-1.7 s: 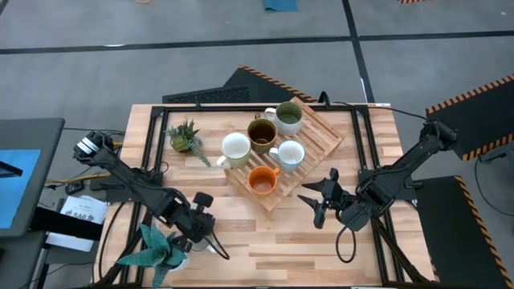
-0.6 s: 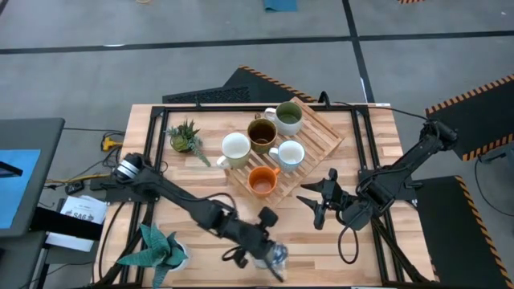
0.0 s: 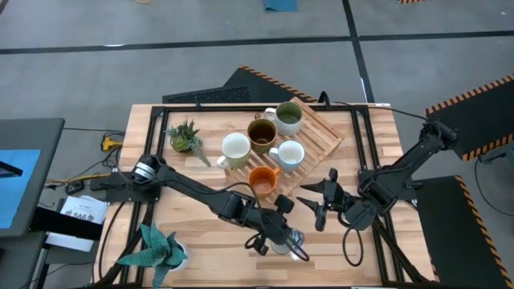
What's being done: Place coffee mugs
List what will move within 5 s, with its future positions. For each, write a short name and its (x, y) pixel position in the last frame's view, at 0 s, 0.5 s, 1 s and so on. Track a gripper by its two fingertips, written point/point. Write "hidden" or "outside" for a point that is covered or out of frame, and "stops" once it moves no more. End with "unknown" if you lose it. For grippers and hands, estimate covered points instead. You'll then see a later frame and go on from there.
blue and white patterned mug: (288, 241) (285, 235) (280, 245) (276, 265) stops
orange mug: (263, 181) (263, 181) (263, 181) (257, 177) (243, 173) (243, 174) (243, 174) (251, 174) stops
robot's left gripper: (290, 230)/(290, 230) (289, 226)/(289, 226) (290, 224)/(289, 226) (283, 221)/(280, 226) (256, 204)/(255, 205) (236, 202)/(236, 202) (229, 185)/(229, 185) (240, 183)/(240, 183) (238, 194)/(238, 194) (222, 136)/(222, 136) (222, 126)/(222, 126)

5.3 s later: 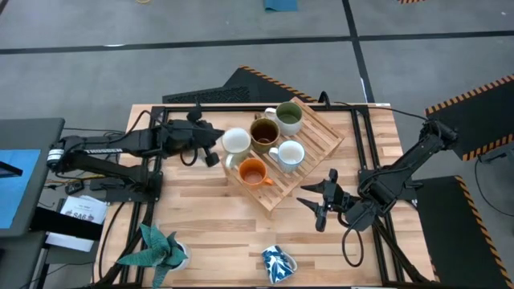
robot's left gripper: (225, 132)/(225, 132) (225, 133)/(225, 133) (203, 141)/(203, 141) (208, 163)/(208, 163) (218, 170)/(218, 170) (219, 166)/(219, 166) stops
robot's right gripper: (297, 198)/(300, 187) (297, 198)/(300, 187) (292, 221)/(292, 209) (288, 260)/(286, 246) (287, 285)/(285, 271) outside/(288, 277) (290, 282)/(291, 269) (290, 282)/(291, 270) (287, 275)/(289, 263) (291, 285)/(290, 272) (291, 283)/(290, 271)

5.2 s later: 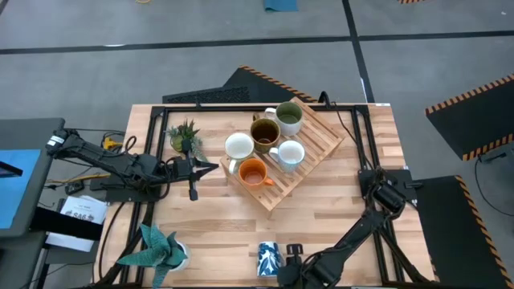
blue and white patterned mug: (270, 259) (269, 259) (269, 259) (276, 269) (289, 223) (320, 144) (335, 126) (331, 135) (326, 142) (327, 134) (319, 145)
robot's right gripper: (286, 282)/(285, 270) (283, 280)/(282, 270) (282, 278)/(281, 269) (289, 278)/(289, 277) (296, 268)/(296, 266) (308, 149)/(309, 147) (328, 144)/(329, 143) (322, 154)/(323, 153) (317, 160)/(317, 159) (325, 141)/(325, 140) (316, 152)/(316, 152)

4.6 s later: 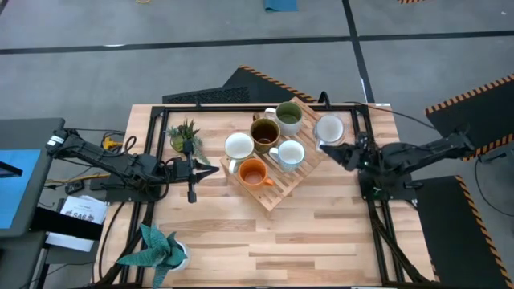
blue and white patterned mug: (328, 132) (317, 148) (316, 149) (315, 149) (314, 146) (313, 143) (317, 141) stops
robot's right gripper: (322, 143)/(322, 143) (315, 154)/(314, 154) (311, 155)/(311, 155) (309, 153)/(310, 152) (310, 155)/(310, 154) (304, 155)/(305, 155) (304, 158)/(306, 153) (310, 154)/(312, 148) (307, 162)/(309, 157) (310, 163)/(312, 157) (316, 180)/(315, 174)

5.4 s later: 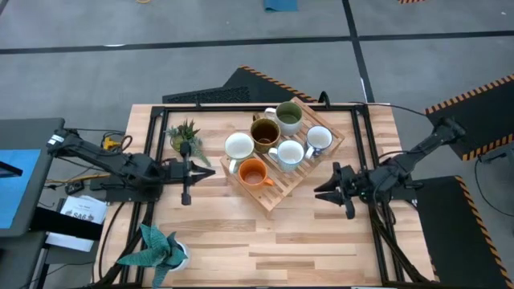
robot's left gripper: (216, 172)/(216, 172) (199, 178)/(199, 178) (196, 182)/(196, 182) (196, 183)/(196, 183) (200, 182)/(200, 182) (202, 172)/(202, 172) stops
robot's right gripper: (315, 197)/(314, 190) (314, 192)/(314, 192) (315, 191)/(315, 191) (315, 191)/(315, 191) (315, 191)/(315, 191) (316, 186)/(316, 186) (309, 175)/(309, 175) (316, 182)/(316, 182) (324, 181)/(324, 181) (319, 176)/(319, 175) (318, 177)/(318, 176)

